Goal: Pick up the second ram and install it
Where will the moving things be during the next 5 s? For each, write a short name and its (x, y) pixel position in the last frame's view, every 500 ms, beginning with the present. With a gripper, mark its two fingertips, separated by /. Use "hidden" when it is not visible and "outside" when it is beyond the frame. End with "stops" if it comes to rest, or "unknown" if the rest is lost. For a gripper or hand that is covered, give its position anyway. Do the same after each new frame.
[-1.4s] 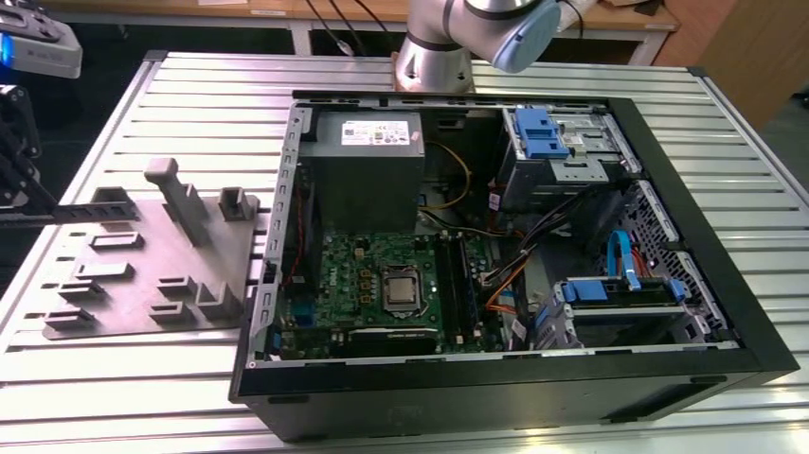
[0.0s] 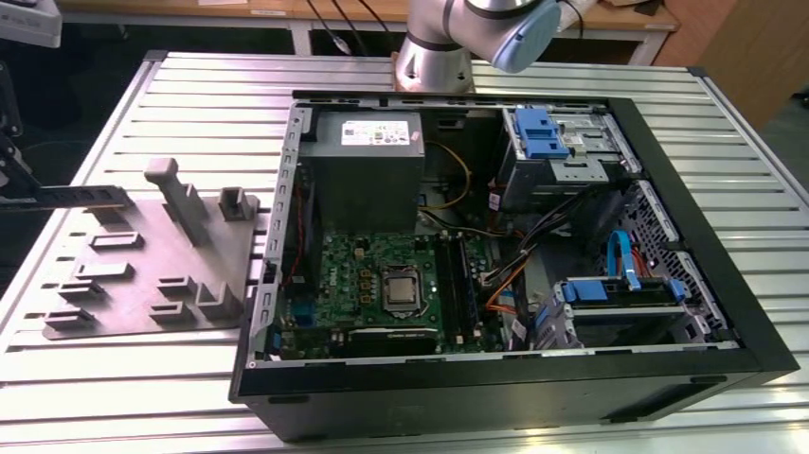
blue RAM stick: (40, 198) (31, 190) (21, 182) (12, 174) (8, 167) (5, 160) (2, 153) (0, 149) (0, 149) (6, 149) (15, 149)
gripper: (33, 206)/(32, 207) (29, 202)/(28, 204) (22, 196)/(21, 198) (11, 186)/(10, 188) (2, 177)/(1, 179) outside outside outside outside outside (14, 160)/(13, 162)

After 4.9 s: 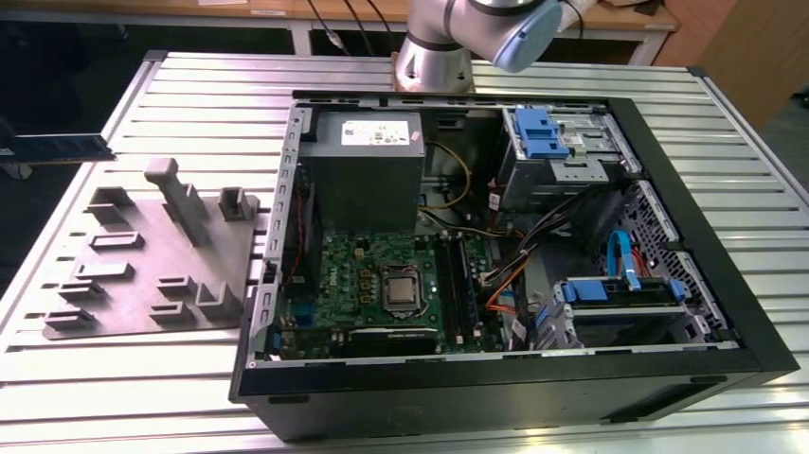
blue RAM stick: (11, 149) (31, 150) (50, 150) (69, 151) (85, 151) (99, 151) (113, 151) (126, 151) (139, 151) (158, 151) (175, 150)
gripper: (11, 160)/(10, 162) (30, 160)/(29, 162) (49, 160)/(48, 162) (66, 160)/(66, 162) (81, 160)/(81, 162) (94, 160)/(94, 162) (111, 160)/(110, 161) (122, 160)/(122, 161) (137, 159)/(136, 161) (156, 159)/(155, 161) (172, 159)/(172, 161)

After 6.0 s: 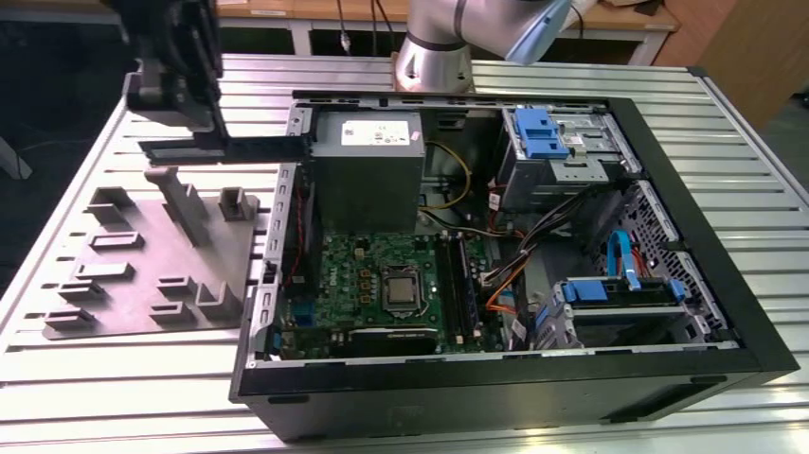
blue RAM stick: (226, 151) (258, 151) (282, 151) (310, 151) (335, 151) (354, 152) (370, 152) (385, 152) (397, 158) (403, 165) (404, 172)
gripper: (225, 158)/(224, 160) (253, 158)/(253, 160) (281, 158)/(280, 159) (308, 158)/(308, 159) (335, 158)/(335, 159) (361, 158)/(361, 159) (380, 158)/(380, 159) (381, 158)/(381, 160) (389, 163)/(389, 165) (394, 170)/(394, 172) (395, 176)/(395, 178)

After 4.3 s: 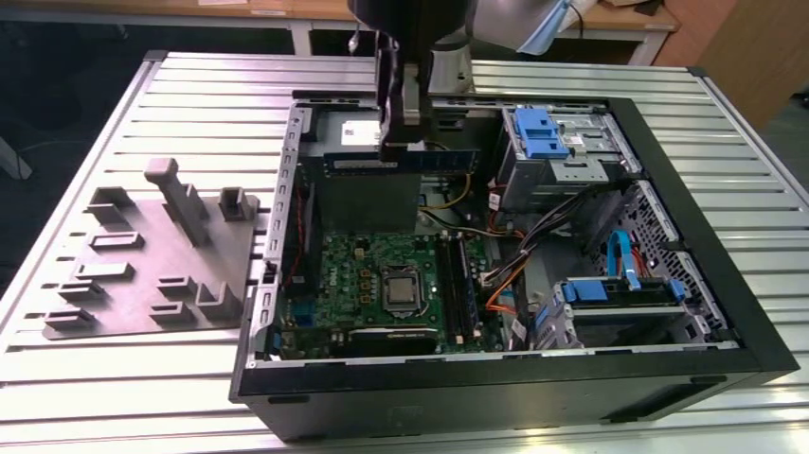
blue RAM stick: (402, 163) (404, 169) (404, 175) (404, 181) (404, 187) (404, 192) (404, 198) (404, 203) (403, 210) (403, 214) (404, 217)
gripper: (392, 168)/(393, 169) (395, 174)/(395, 176) (396, 180)/(396, 182) (396, 187)/(396, 188) (396, 191)/(396, 193) (396, 197)/(396, 199) (396, 203)/(396, 205) (397, 208)/(397, 210) (397, 213)/(397, 215) (397, 217)/(397, 219) (397, 220)/(397, 222)

